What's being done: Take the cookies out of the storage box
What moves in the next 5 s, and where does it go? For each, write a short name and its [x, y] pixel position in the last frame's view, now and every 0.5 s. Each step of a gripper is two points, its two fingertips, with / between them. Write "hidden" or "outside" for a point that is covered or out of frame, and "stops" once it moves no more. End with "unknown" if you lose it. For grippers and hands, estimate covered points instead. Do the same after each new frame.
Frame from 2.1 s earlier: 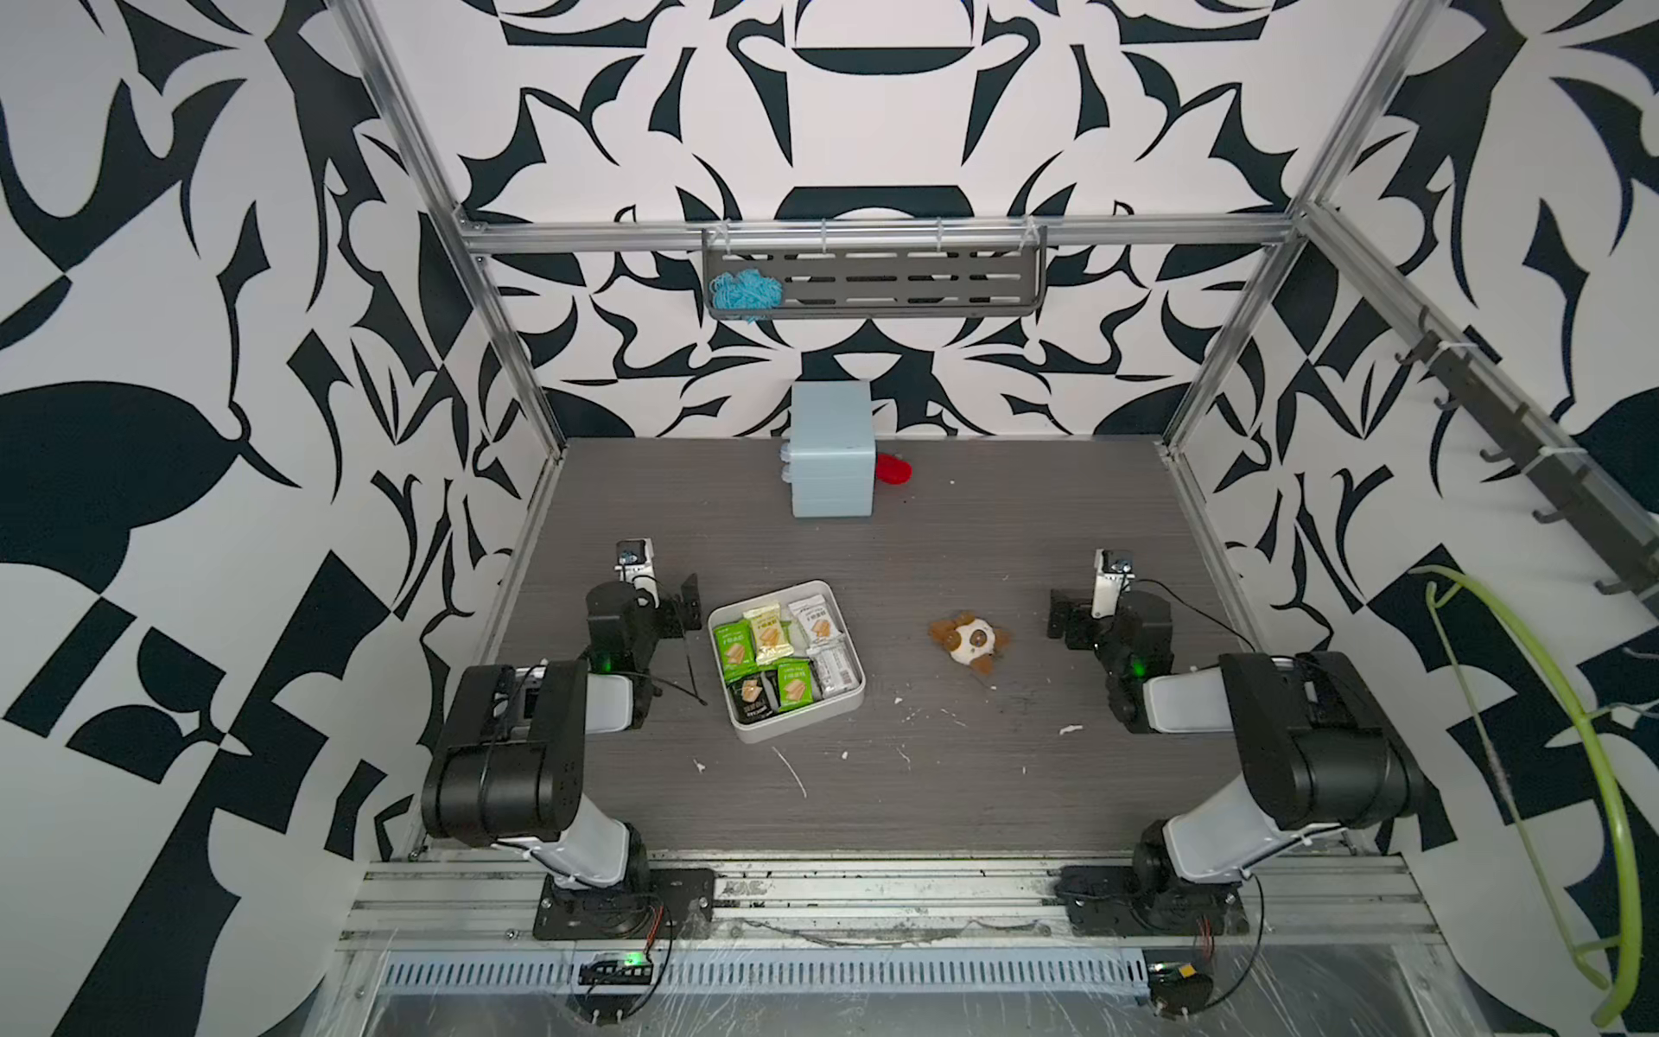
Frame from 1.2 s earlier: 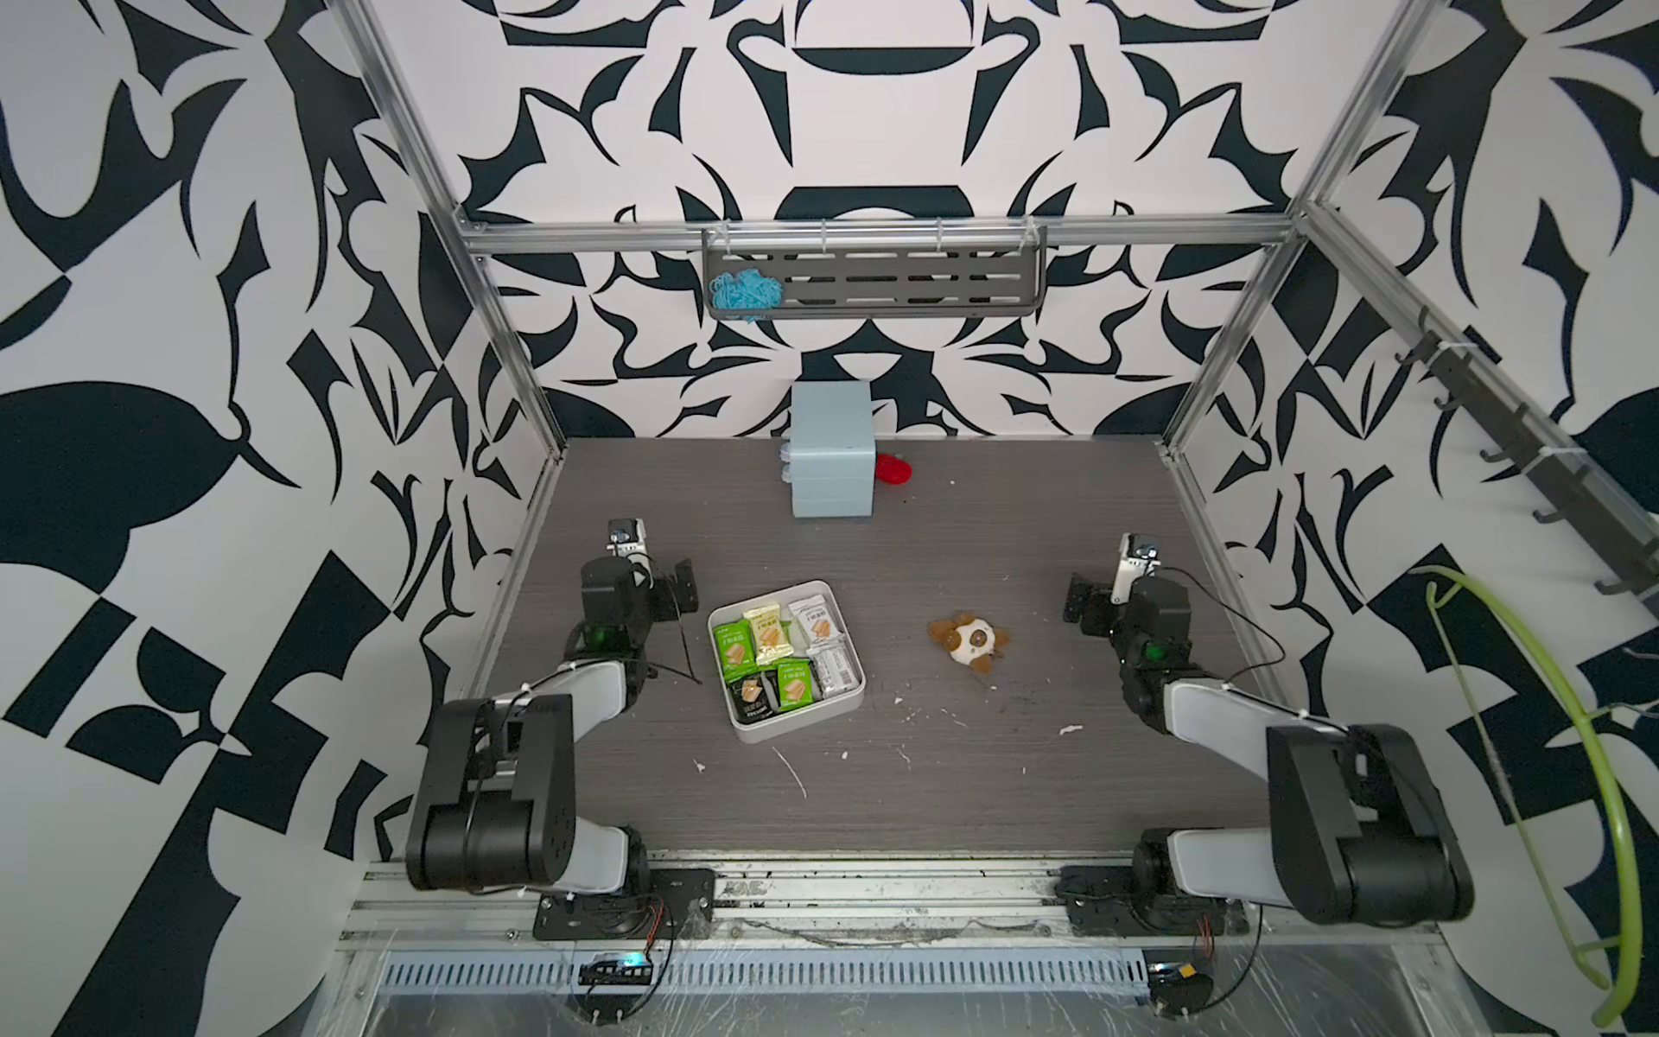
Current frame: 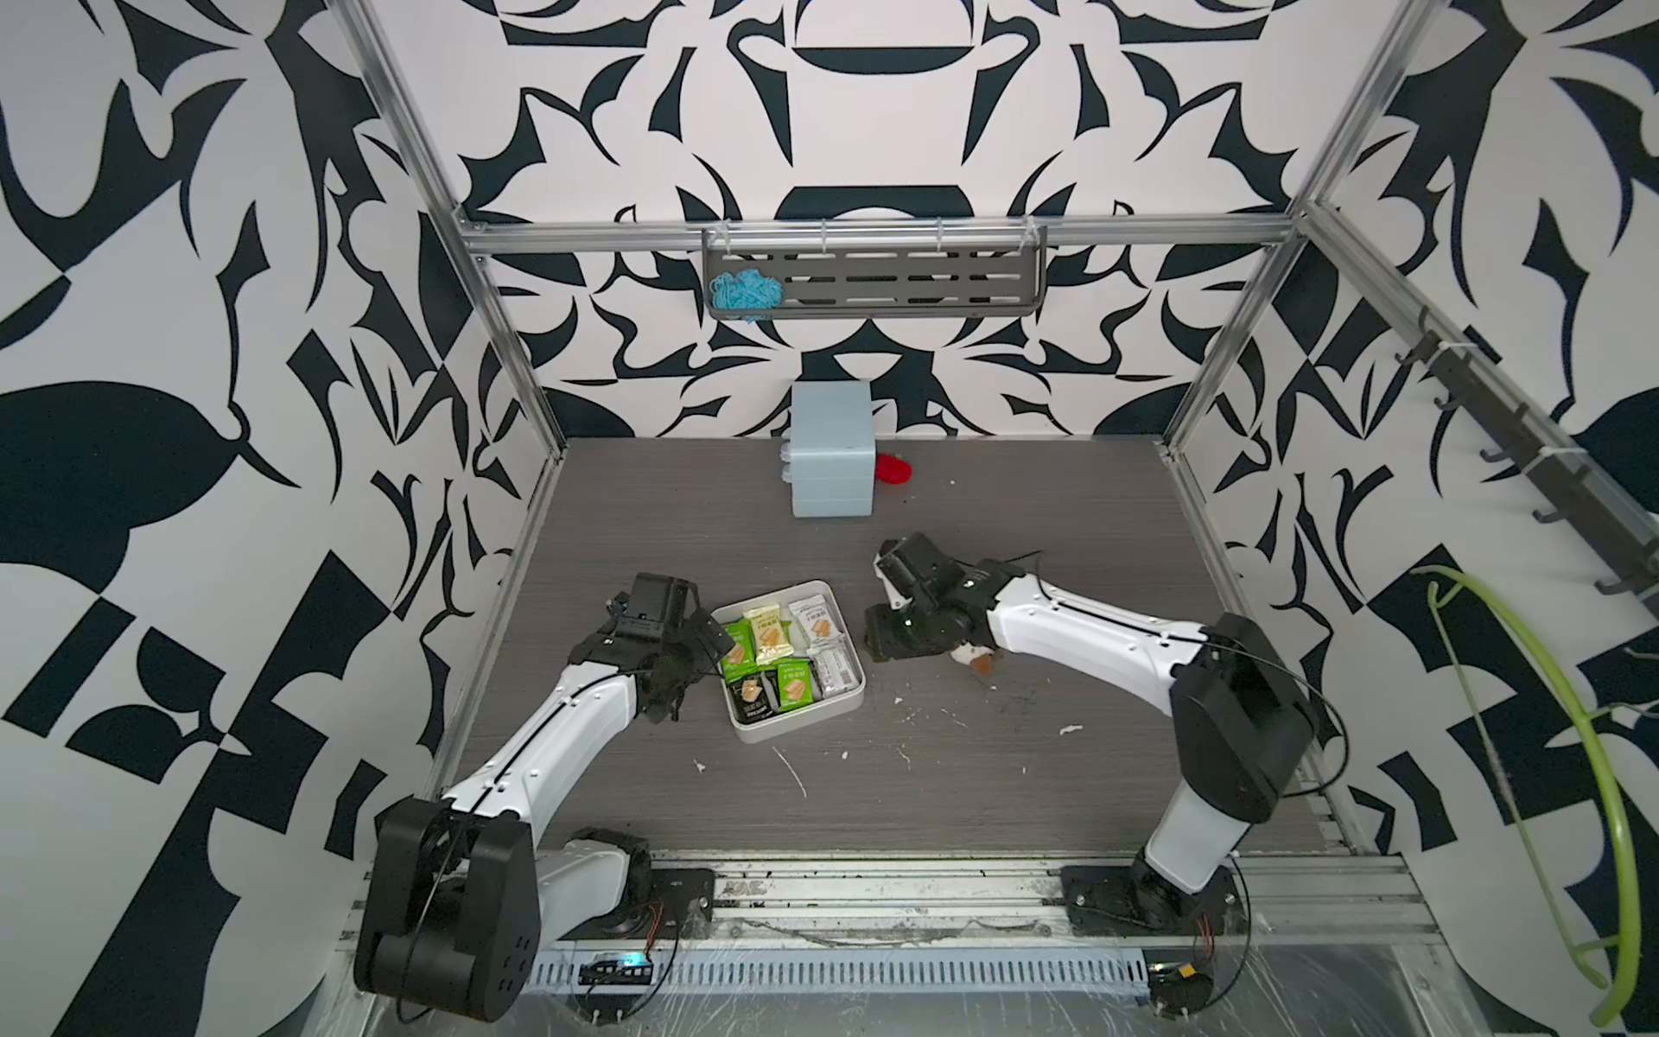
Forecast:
white storage box: [785, 658] [804, 662] [823, 666] [865, 669] [910, 669] stops
yellow cookie packet: [770, 633] [788, 635] [806, 637] [847, 639] [893, 641] stops
white cookie packet: [814, 622] [831, 626] [848, 630] [888, 635] [936, 639] stops
robot's left gripper: [673, 689]/[721, 640] [657, 683]/[702, 631] [650, 697]/[696, 644] [666, 690]/[711, 638] [722, 665]/[775, 625] [745, 662]/[798, 626] [742, 664]/[797, 630] [730, 672]/[785, 637] stops
robot's right gripper: [864, 644]/[896, 640] [836, 633]/[852, 630] [852, 629]/[854, 628] [928, 648]/[929, 648] [971, 651]/[975, 651] [938, 633]/[957, 631] [873, 648]/[909, 642] [873, 644]/[908, 638] [881, 639]/[915, 633] stops

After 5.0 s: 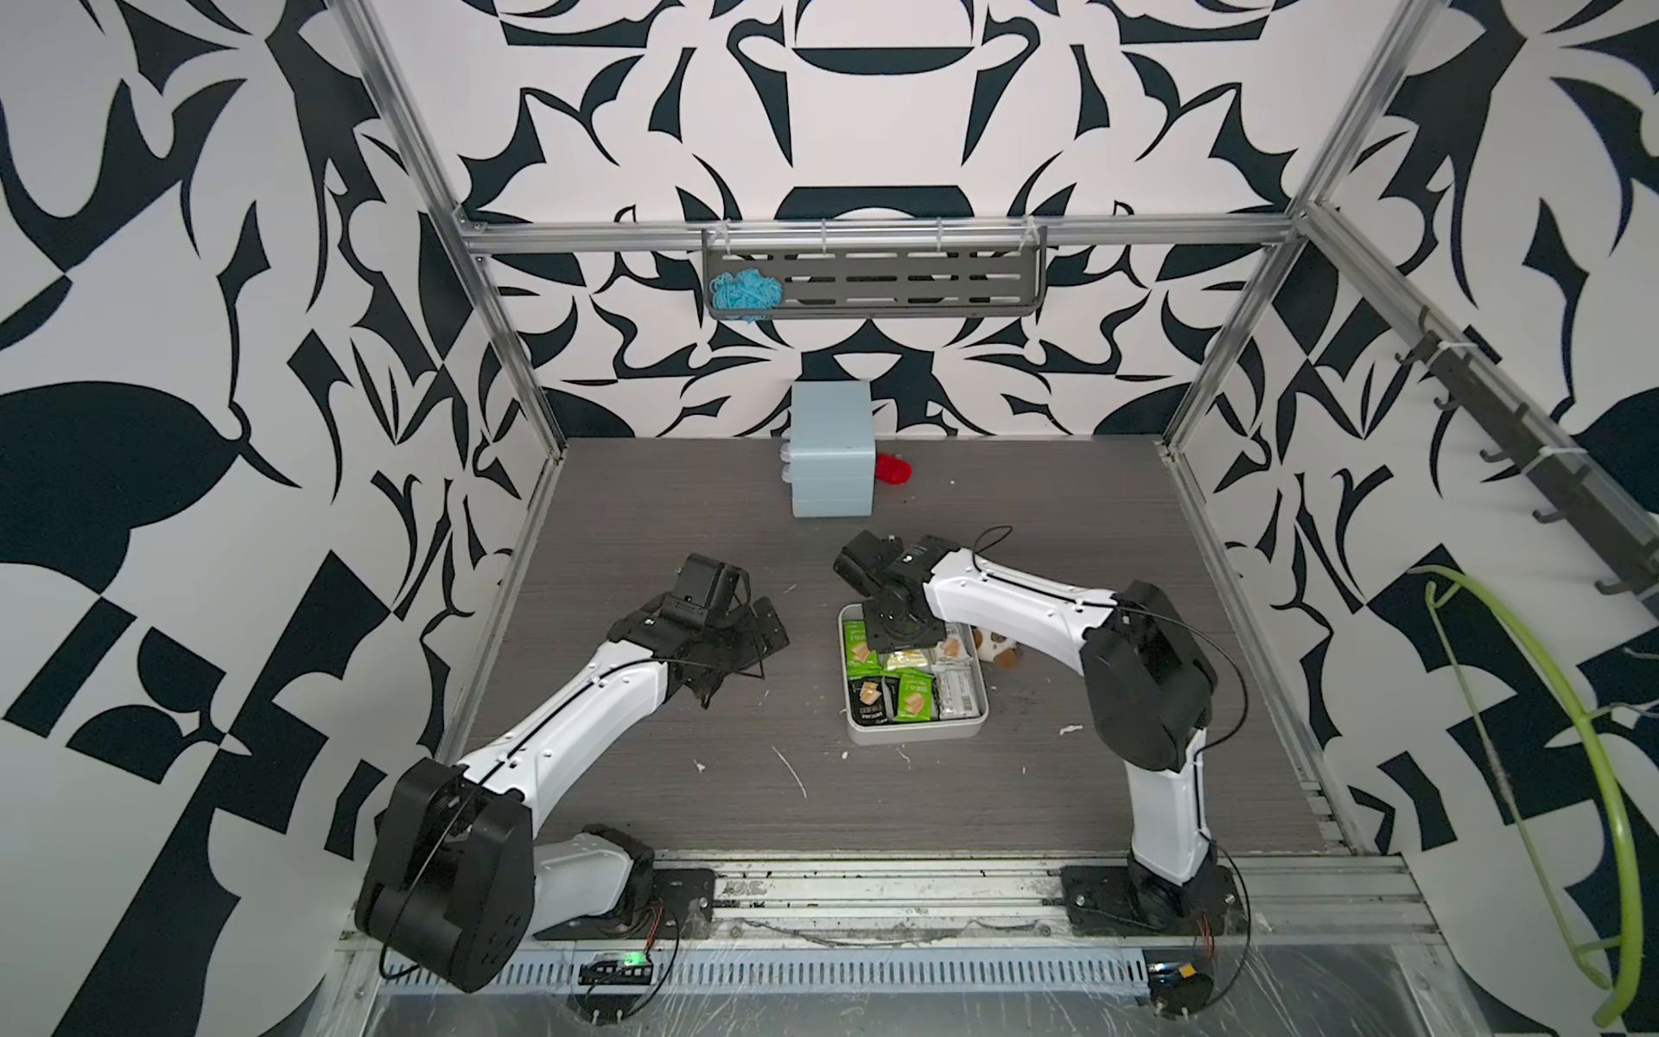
yellow cookie packet: [905, 643] [918, 640] [915, 643] [915, 646] [915, 648] [913, 646] [918, 642] [928, 635] hidden [999, 572] [1003, 567]
robot's left gripper: [728, 666]/[783, 632] [756, 648]/[811, 615] [774, 635]/[829, 603] [774, 636]/[829, 605] [767, 650]/[823, 619] [764, 655]/[821, 623] [761, 656]/[818, 624] [768, 646]/[825, 614] [777, 633]/[835, 604] [791, 609]/[851, 586] [780, 631]/[839, 606]
robot's right gripper: [888, 639]/[912, 636] [903, 618]/[925, 616] [920, 607]/[936, 606] [890, 637]/[923, 633] [890, 649]/[928, 643] [888, 652]/[925, 646] [895, 647]/[918, 642] [903, 637]/[925, 634] [943, 601]/[965, 600] [988, 571]/[1009, 571] [983, 564]/[1017, 565]

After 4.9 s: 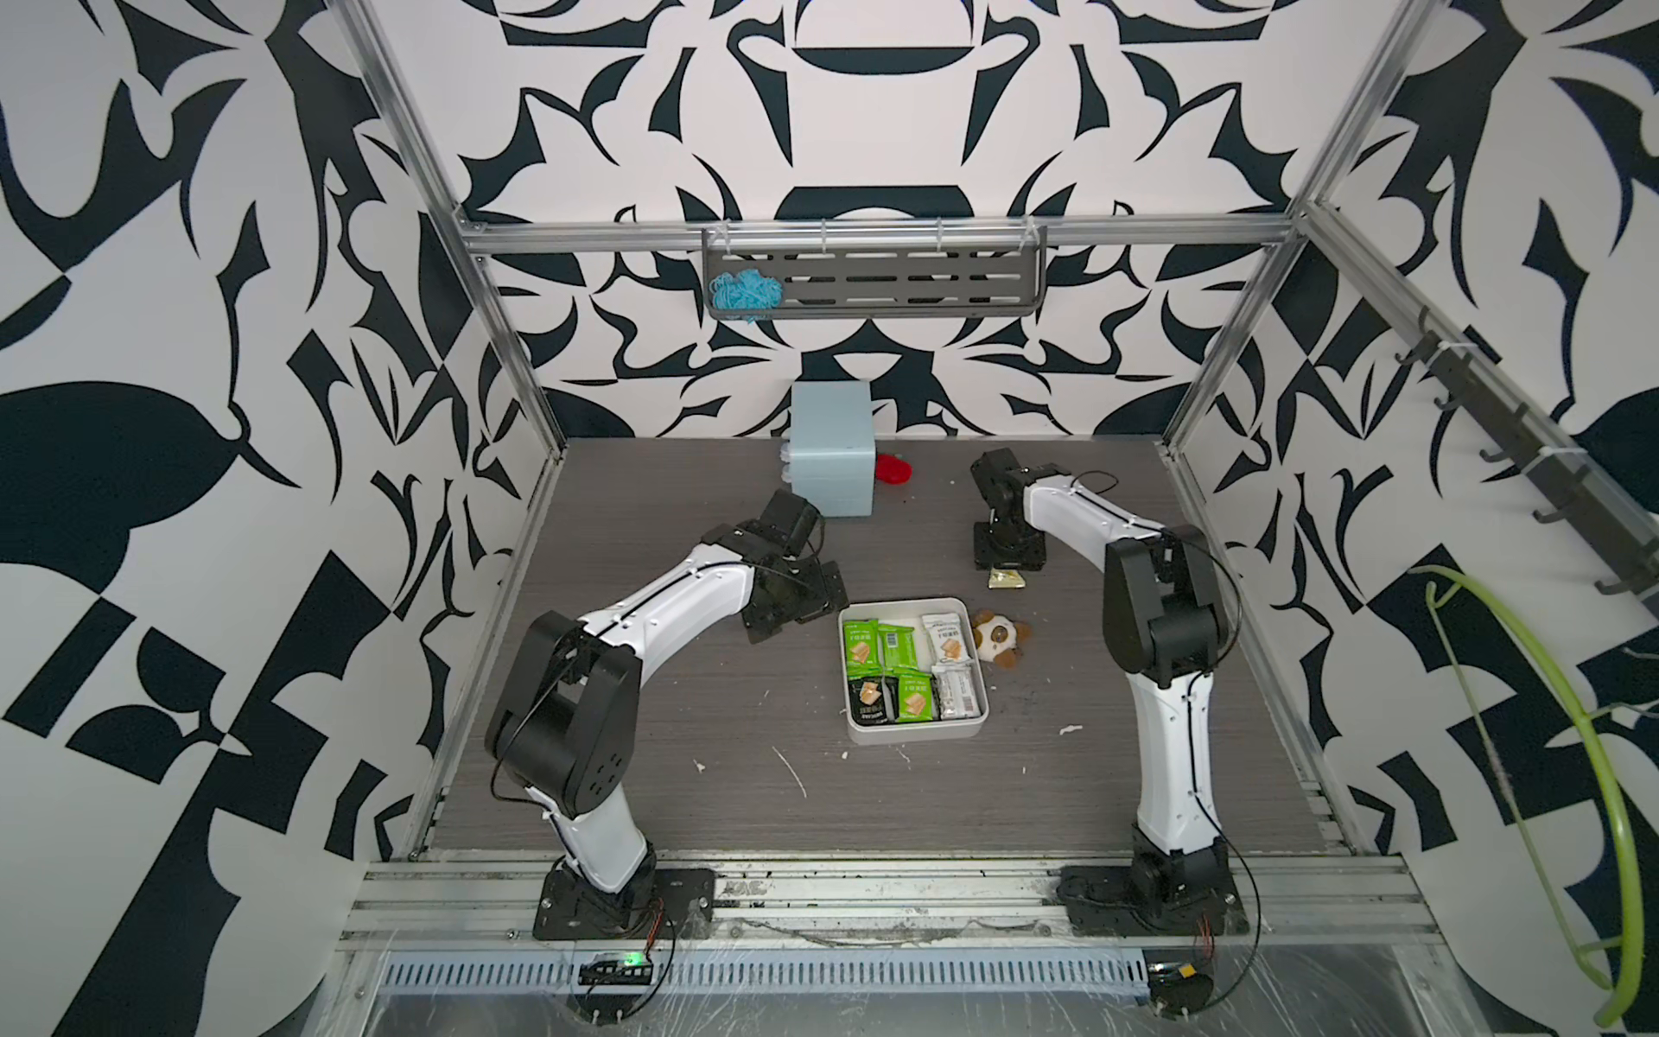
robot's left gripper: [782, 627]/[842, 604] [780, 633]/[839, 606] [780, 655]/[837, 627] [775, 656]/[833, 628] stops
robot's right gripper: [986, 566]/[1017, 566] [984, 555]/[1018, 559] [931, 623]/[971, 623] [913, 643]/[957, 637] [913, 646]/[954, 639] [899, 643]/[938, 639] [908, 633]/[950, 629] [912, 641]/[953, 637] [918, 638]/[944, 637] stops

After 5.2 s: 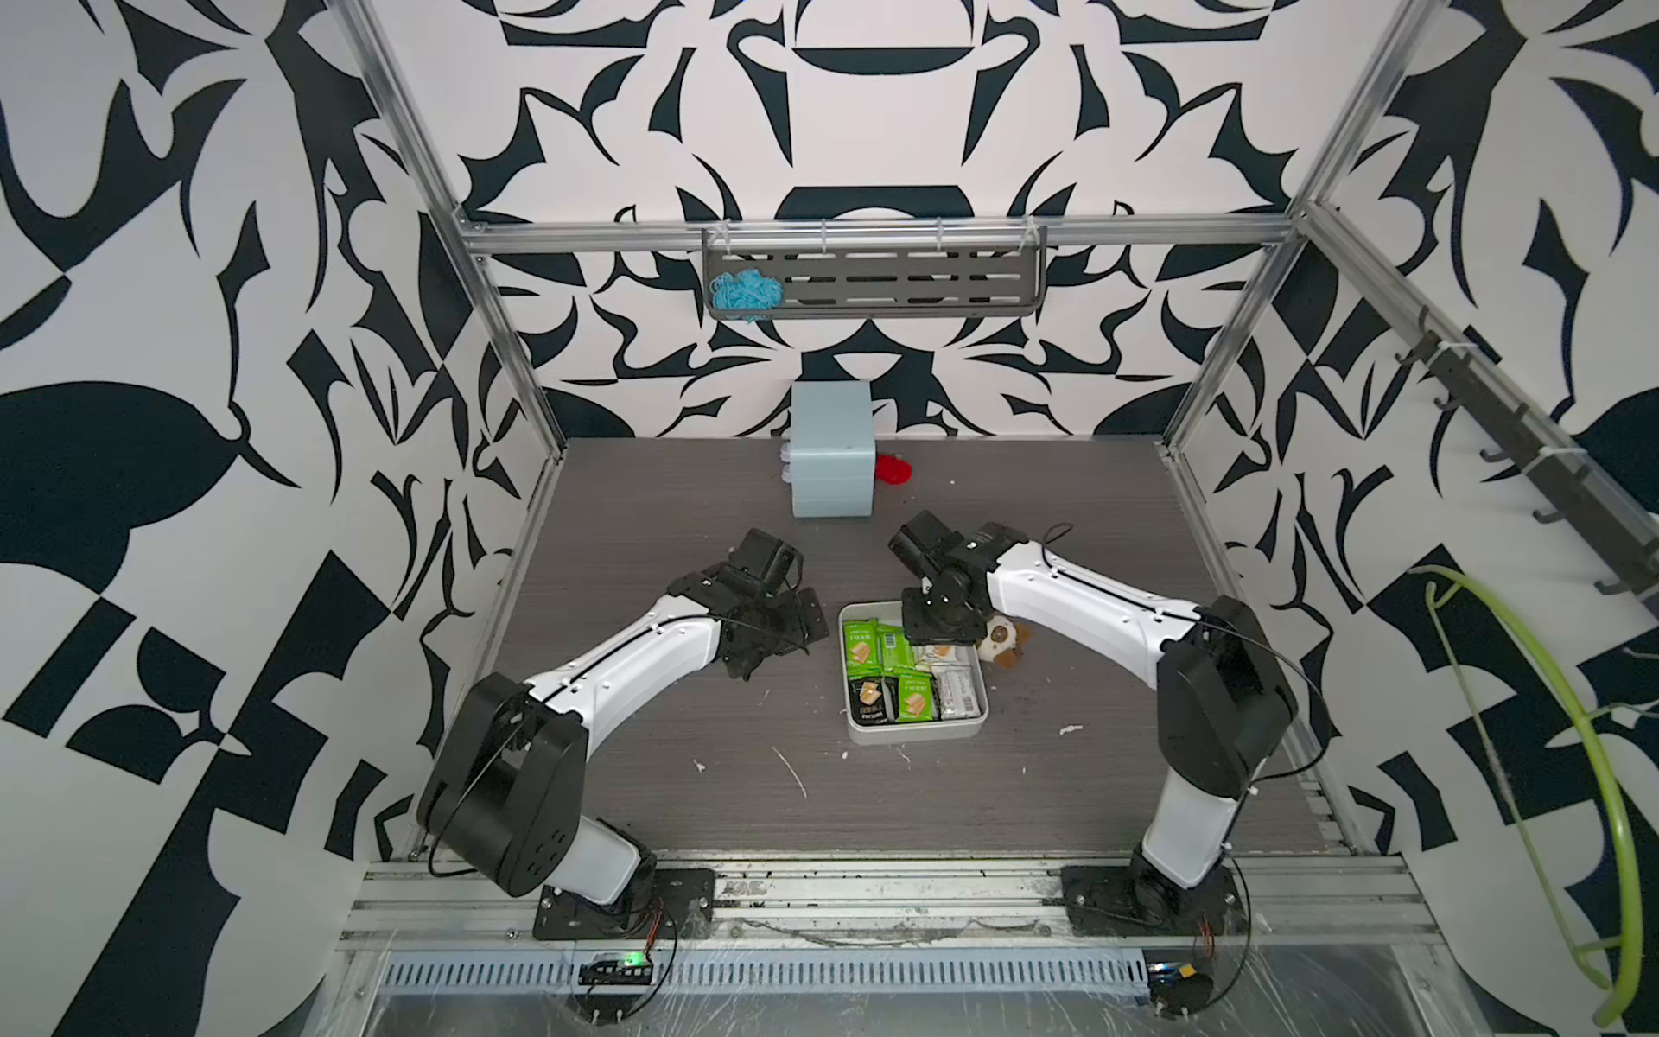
white cookie packet: [941, 646] [941, 646] [938, 646] [938, 646] [936, 643] [977, 615] [1022, 585] [1041, 573] [1042, 573] hidden hidden
robot's left gripper: [763, 655]/[822, 628] [763, 656]/[822, 630] [761, 657]/[821, 630] [759, 656]/[819, 629] [762, 654]/[822, 628] [785, 624]/[844, 599] [798, 606]/[857, 583] [787, 607]/[845, 584] [774, 635]/[834, 610] [776, 660]/[838, 636] [770, 661]/[832, 638]
robot's right gripper: [915, 635]/[942, 636] [922, 639]/[960, 643] [923, 631]/[960, 638] [927, 636]/[954, 640] [919, 622]/[944, 627] [981, 588]/[1006, 596] [1020, 580]/[1044, 586] [1022, 569]/[1054, 572] [1018, 571]/[1055, 576] [941, 624]/[980, 627] [922, 648]/[962, 649]

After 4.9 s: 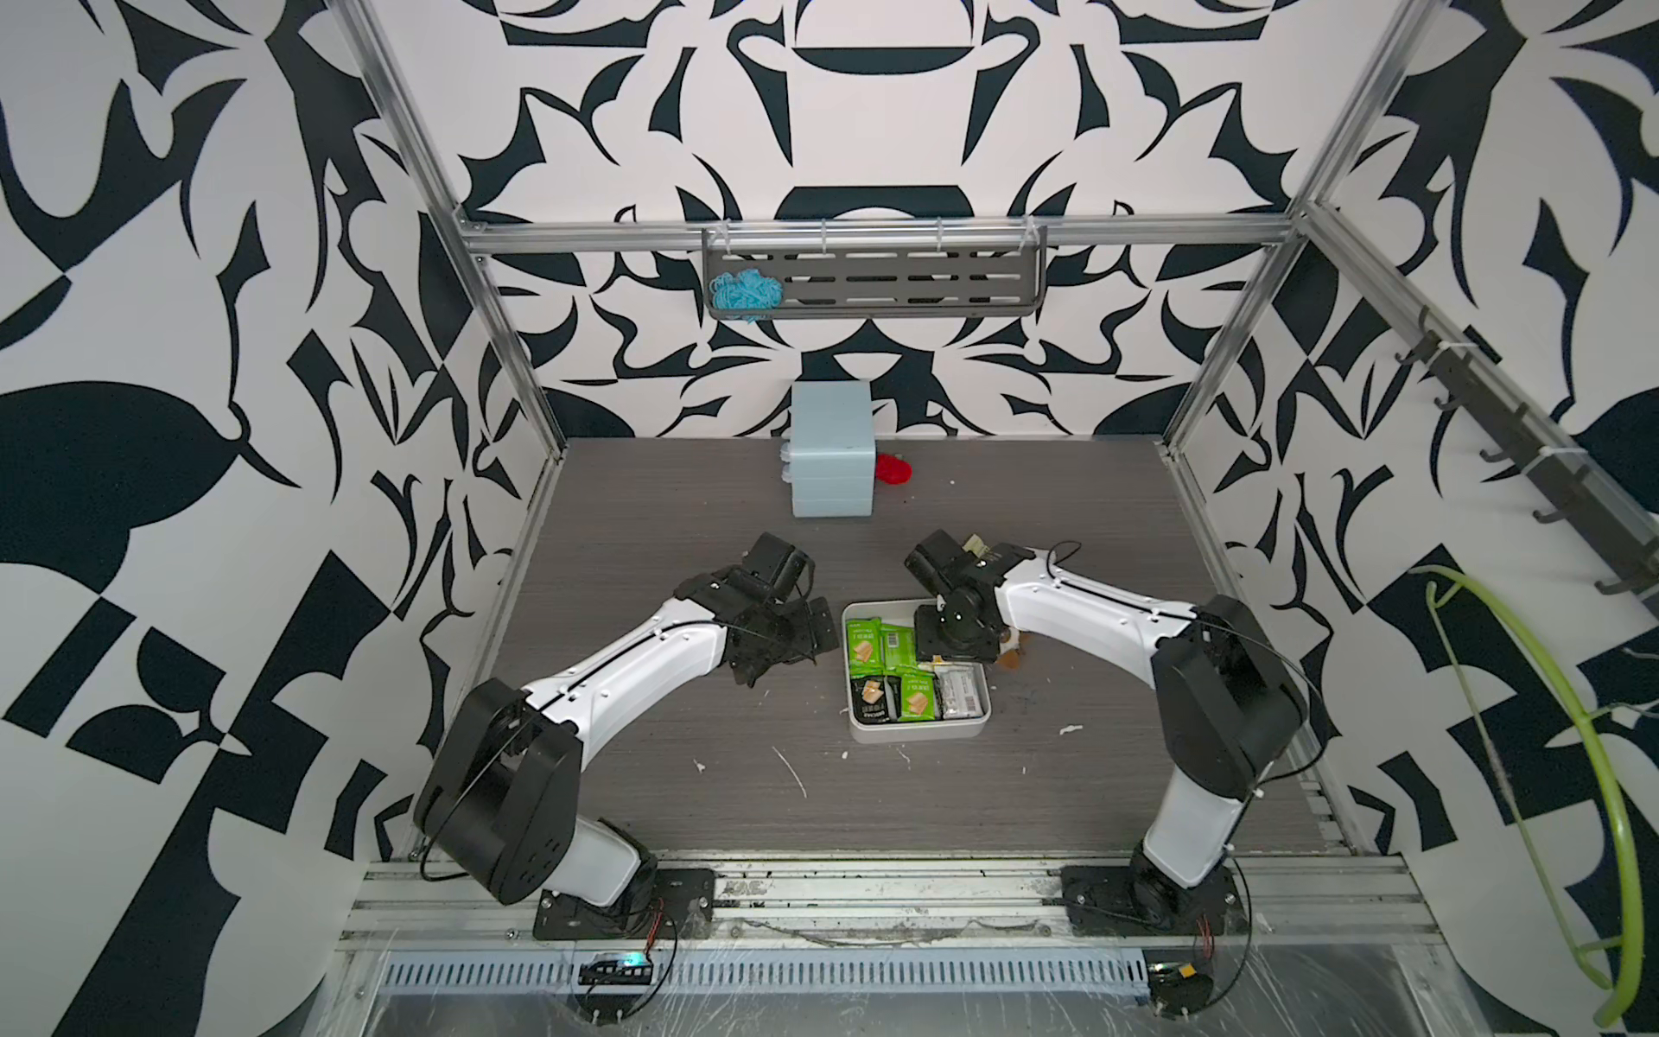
yellow cookie packet: [933, 646] [933, 646] [933, 646] [933, 646] [933, 646] [933, 644] [955, 639] [1063, 630] [1076, 653] stops
robot's left gripper: [771, 662]/[833, 639] [766, 661]/[828, 638] [764, 664]/[826, 641] [764, 664]/[826, 641] [760, 662]/[822, 639] [759, 661]/[822, 638] [764, 662]/[826, 637] [807, 640]/[871, 620] [812, 633]/[875, 613] [796, 647]/[860, 627] [781, 669]/[844, 647]
robot's right gripper: [924, 651]/[963, 653] [914, 638]/[952, 639] [915, 639]/[953, 639] [918, 646]/[953, 647] [919, 648]/[946, 648] [922, 637]/[948, 637] [916, 624]/[942, 625] [1046, 615]/[1072, 624] [1060, 645]/[1086, 653] [1059, 637]/[1097, 649] [1003, 624]/[1043, 631]

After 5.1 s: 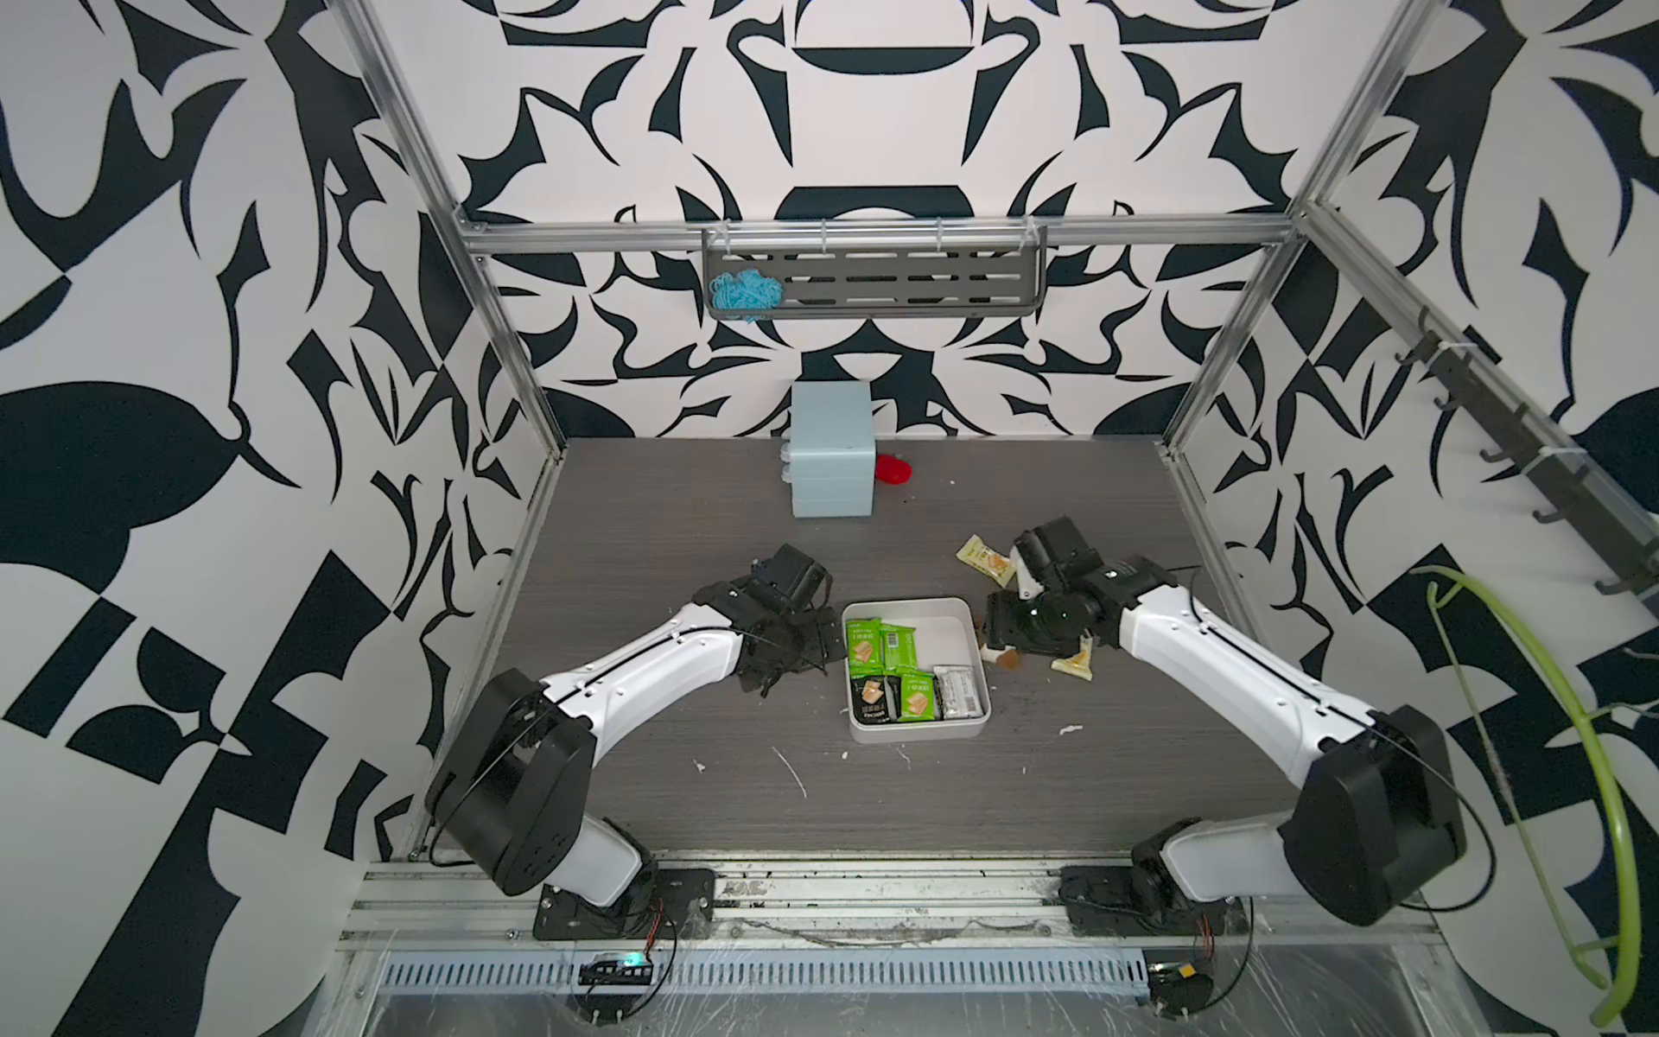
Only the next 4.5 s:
green cookie packet: [900, 651] [900, 651] [900, 651] [900, 651] [900, 651] [907, 637] [961, 616] [1067, 604] [1097, 603] [1096, 599]
robot's left gripper: [773, 669]/[836, 647] [744, 670]/[806, 644] [737, 677]/[799, 650] [733, 678]/[795, 652] [732, 678]/[795, 652] [739, 676]/[801, 649] [771, 642]/[832, 615] [800, 629]/[861, 605] [797, 633]/[858, 609] [786, 640]/[848, 616]
robot's right gripper: [982, 633]/[1022, 639] [900, 649]/[938, 650] [882, 643]/[920, 643] [881, 645]/[917, 644] [888, 646]/[913, 644] [888, 628]/[915, 627] [927, 596]/[953, 598] [1070, 584]/[1096, 592] [1087, 591]/[1111, 600] [1082, 563]/[1118, 576]

